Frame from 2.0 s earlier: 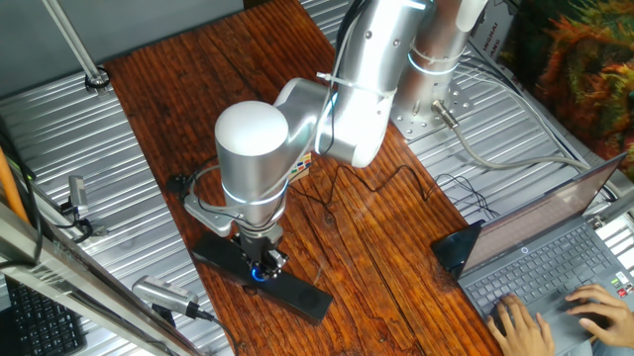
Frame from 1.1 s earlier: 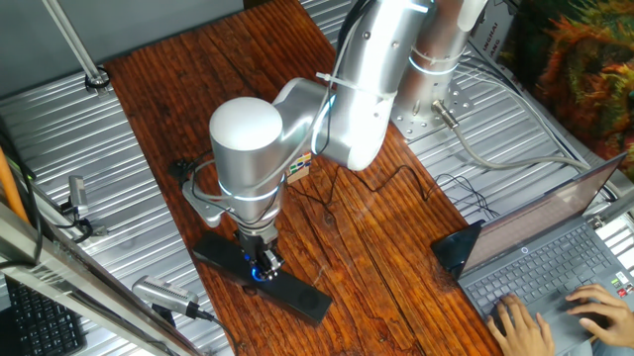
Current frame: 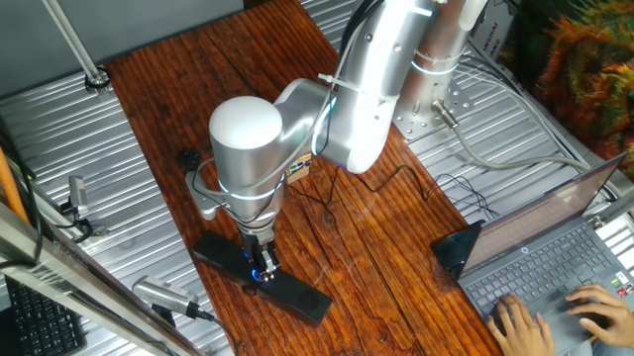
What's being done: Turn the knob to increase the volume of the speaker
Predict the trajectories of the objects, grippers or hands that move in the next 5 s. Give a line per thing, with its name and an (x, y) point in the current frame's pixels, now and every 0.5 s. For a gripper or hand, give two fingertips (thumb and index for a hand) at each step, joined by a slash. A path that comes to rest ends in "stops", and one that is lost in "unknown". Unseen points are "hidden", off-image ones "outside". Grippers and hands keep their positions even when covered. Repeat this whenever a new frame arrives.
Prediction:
gripper: (263, 274)/(258, 265) (262, 274)/(258, 265) (263, 274)/(258, 265) (263, 274)/(258, 265) (264, 277)/(255, 263) (266, 275)/(254, 263) (266, 274)/(252, 265) (268, 272)/(250, 268) (273, 269)/(246, 271) (269, 269)/(249, 273) (268, 270)/(250, 274)

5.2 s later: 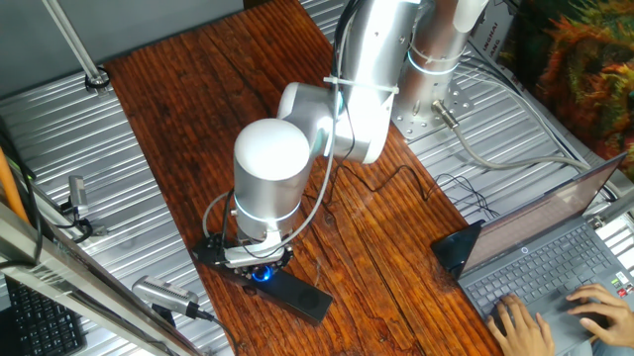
hand on the right: (580, 320)/(567, 311) (580, 320)/(567, 311) (580, 320)/(568, 311) (580, 320)/(568, 311) (580, 320)/(568, 311) (580, 320)/(567, 312) (579, 322)/(566, 315) (577, 326)/(563, 317) (574, 330)/(560, 320) stops

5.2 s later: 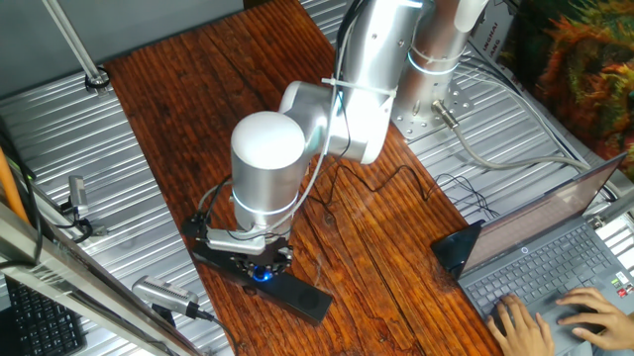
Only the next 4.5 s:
gripper: (266, 273)/(255, 271) (265, 273)/(255, 270) (265, 274)/(255, 270) (265, 274)/(255, 270) (265, 275)/(255, 270) (265, 275)/(256, 269) (264, 275)/(256, 269) (264, 275)/(256, 269) (268, 277)/(252, 266) (271, 274)/(249, 259)

